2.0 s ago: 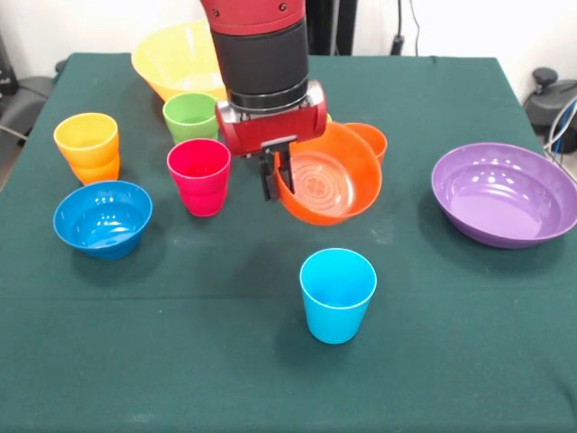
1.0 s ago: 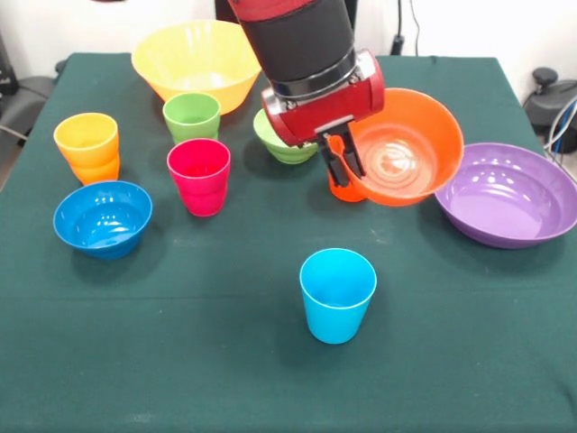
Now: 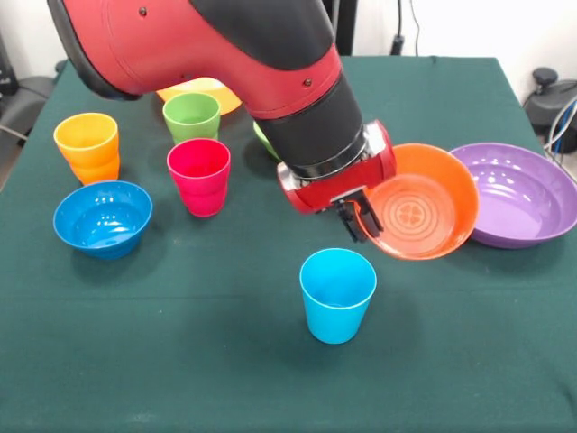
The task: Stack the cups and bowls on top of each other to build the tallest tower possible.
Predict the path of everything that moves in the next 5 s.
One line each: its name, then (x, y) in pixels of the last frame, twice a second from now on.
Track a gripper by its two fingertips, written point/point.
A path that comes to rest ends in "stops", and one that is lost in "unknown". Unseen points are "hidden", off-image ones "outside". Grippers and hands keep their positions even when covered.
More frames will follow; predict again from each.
orange bowl: (417, 201) (453, 143) (471, 104) (472, 84) (454, 95) (451, 112) (470, 130) (470, 164) (450, 201) (415, 215) (387, 202)
gripper: (374, 235)/(374, 235) (403, 183)/(403, 183) (422, 143)/(422, 143) (419, 118)/(419, 118) (389, 132)/(389, 132) (388, 148)/(388, 148) (413, 168)/(413, 168) (411, 200)/(411, 200) (395, 242)/(395, 242) (359, 254)/(359, 254) (329, 236)/(329, 236)

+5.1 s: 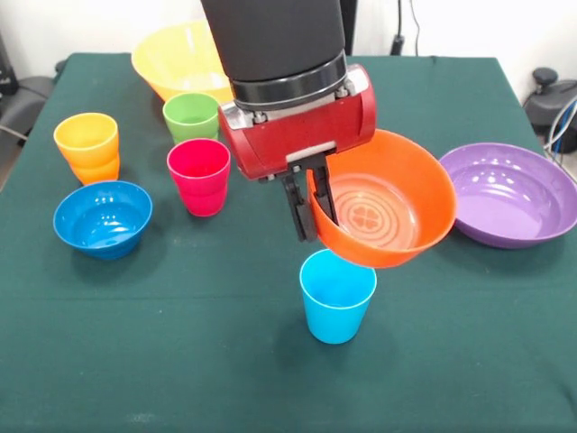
orange bowl: (381, 198) (375, 189) (375, 190) (373, 193) (363, 201) (354, 201) (346, 205) (336, 206) (336, 205) (357, 197) (388, 199)
gripper: (326, 233)/(326, 233) (317, 225)/(317, 225) (318, 226)/(318, 226) (318, 227)/(318, 227) (305, 237)/(305, 237) (297, 237)/(297, 237) (291, 241)/(291, 241) (280, 242)/(280, 242) (275, 241)/(275, 241) (304, 233)/(304, 233) (335, 237)/(335, 237)

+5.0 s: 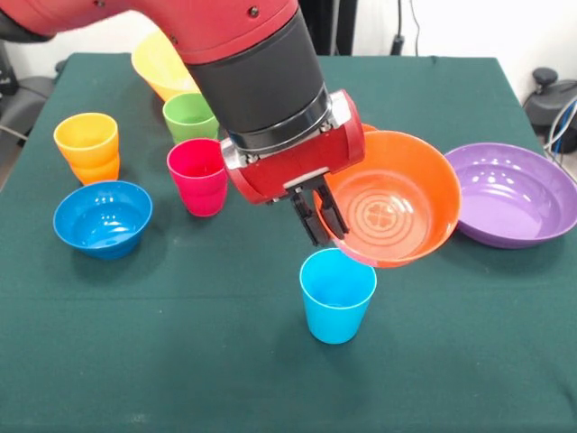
orange bowl: (388, 199) (403, 207) (403, 216) (399, 221) (396, 211) (391, 186) (369, 198) (345, 231) (321, 271) (320, 278) (368, 234)
gripper: (335, 237)/(335, 237) (353, 245)/(353, 245) (355, 256)/(355, 256) (350, 263)/(350, 263) (344, 246)/(344, 246) (340, 220)/(340, 220) (315, 221)/(315, 221) (292, 260)/(292, 260) (257, 314)/(257, 314) (263, 315)/(263, 315) (316, 273)/(316, 273)

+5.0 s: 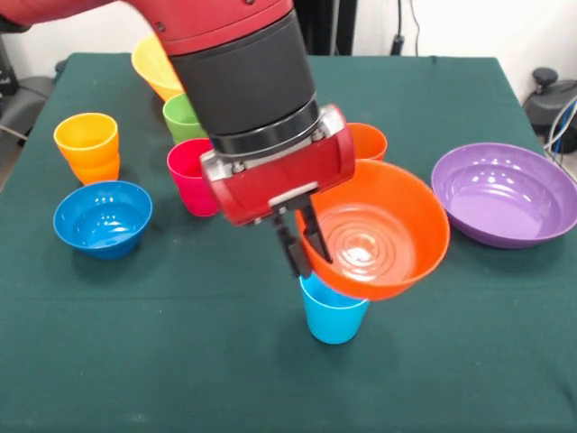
orange bowl: (372, 230) (378, 195) (363, 190) (373, 191) (377, 192) (374, 202) (369, 217) (367, 231) (364, 248) (370, 255) (370, 256)
gripper: (319, 270)/(319, 270) (333, 233)/(333, 233) (314, 230)/(314, 230) (325, 231)/(325, 231) (329, 231)/(329, 231) (327, 242)/(327, 242) (322, 256)/(322, 256) (320, 269)/(320, 269) (316, 287)/(316, 287) (325, 295)/(325, 295) (326, 295)/(326, 295)

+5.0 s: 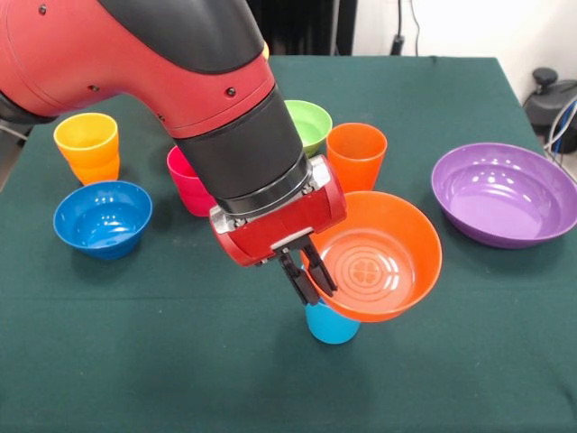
orange bowl: (371, 256) (369, 256) (366, 257) (356, 255) (346, 252) (344, 251) (334, 236) (317, 214) (304, 202) (309, 185) (308, 174)
gripper: (326, 295)/(326, 295) (325, 295)/(325, 295) (320, 296)/(320, 296) (311, 292)/(311, 292) (298, 292)/(298, 292) (297, 289)/(297, 289) (289, 278)/(289, 278) (266, 245)/(266, 245) (258, 234)/(258, 234) (261, 222)/(261, 222) (270, 206)/(270, 206)

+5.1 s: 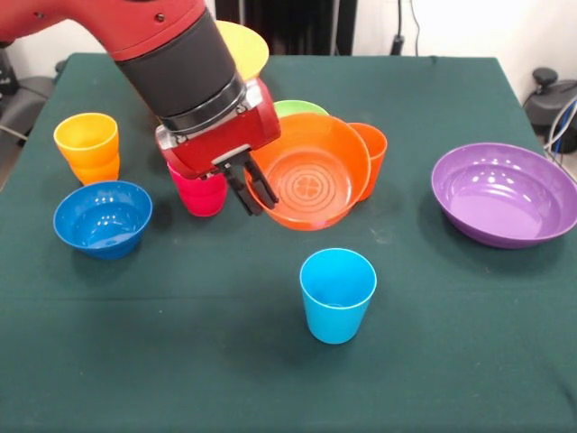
orange bowl: (307, 172) (320, 178) (348, 175) (372, 172) (393, 172) (402, 186) (397, 201) (391, 207) (389, 208) (383, 209) (380, 210)
gripper: (268, 207)/(268, 207) (279, 215)/(279, 215) (307, 212)/(307, 212) (336, 212)/(336, 212) (360, 214)/(360, 214) (367, 227)/(367, 227) (357, 245)/(357, 245) (352, 249)/(352, 249) (351, 249)/(351, 249) (343, 251)/(343, 251) (338, 250)/(338, 250)

